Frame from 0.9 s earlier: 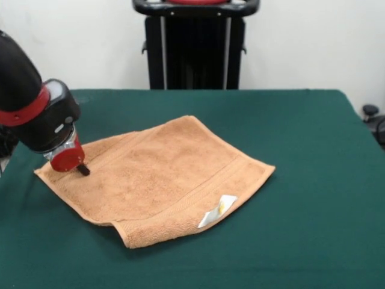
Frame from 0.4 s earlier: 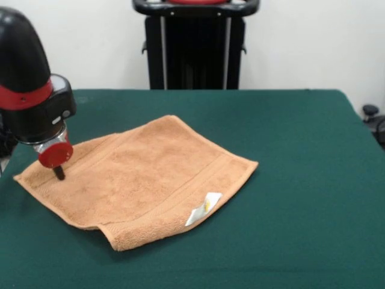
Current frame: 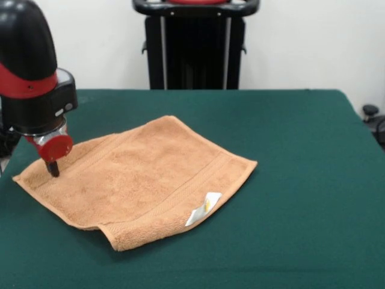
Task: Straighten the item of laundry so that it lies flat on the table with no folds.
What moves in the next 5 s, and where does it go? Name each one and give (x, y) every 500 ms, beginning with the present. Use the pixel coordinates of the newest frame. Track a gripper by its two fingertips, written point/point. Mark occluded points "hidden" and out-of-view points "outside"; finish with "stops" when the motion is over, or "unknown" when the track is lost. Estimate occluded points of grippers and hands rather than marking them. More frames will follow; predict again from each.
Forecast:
gripper: (53, 175)/(53, 175) (46, 165)/(46, 165) (75, 170)/(75, 170) (114, 189)/(114, 189) (115, 194)/(115, 194) stops

